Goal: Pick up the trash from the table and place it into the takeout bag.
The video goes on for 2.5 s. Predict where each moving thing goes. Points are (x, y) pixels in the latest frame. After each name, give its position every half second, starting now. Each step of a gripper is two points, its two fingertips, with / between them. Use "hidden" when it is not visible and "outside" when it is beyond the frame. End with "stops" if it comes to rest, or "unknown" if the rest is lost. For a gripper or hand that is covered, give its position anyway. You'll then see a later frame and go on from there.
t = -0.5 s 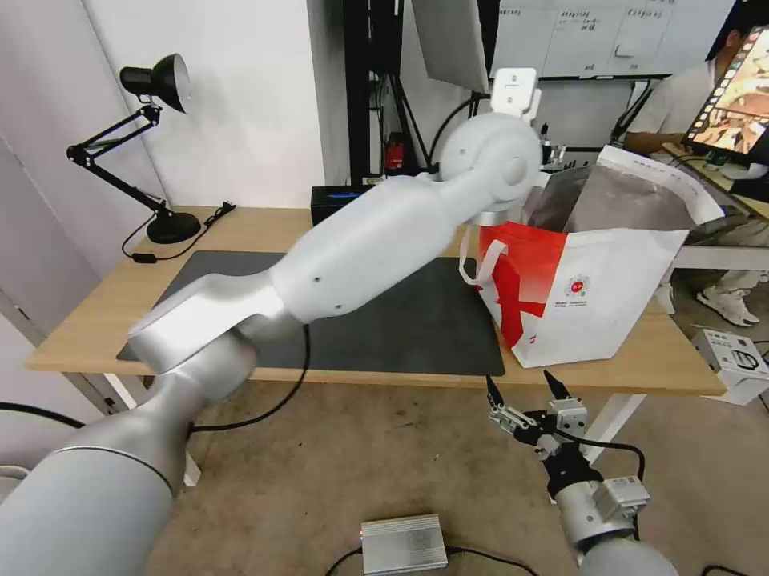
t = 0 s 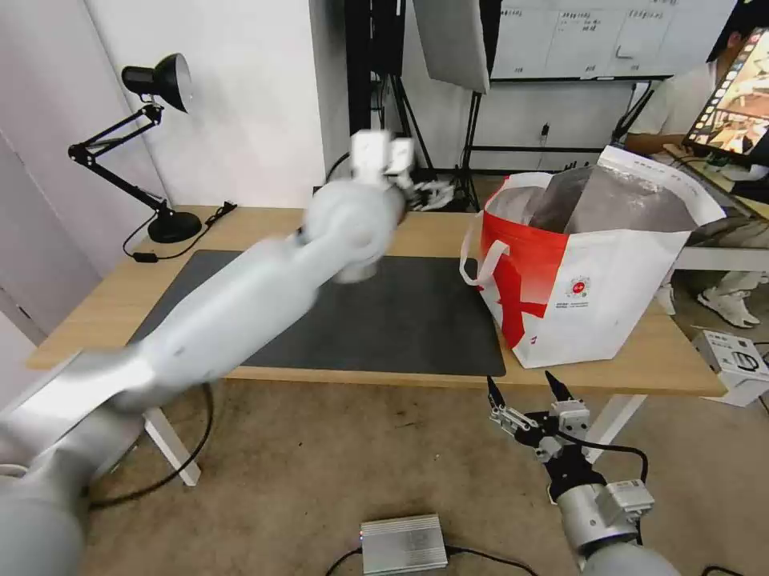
robot's left gripper: (382, 192)/(437, 192) (250, 269)/(301, 268) (225, 296)/(277, 293) (208, 327)/(260, 323) (204, 349)/(256, 345) (210, 356)/(262, 353)

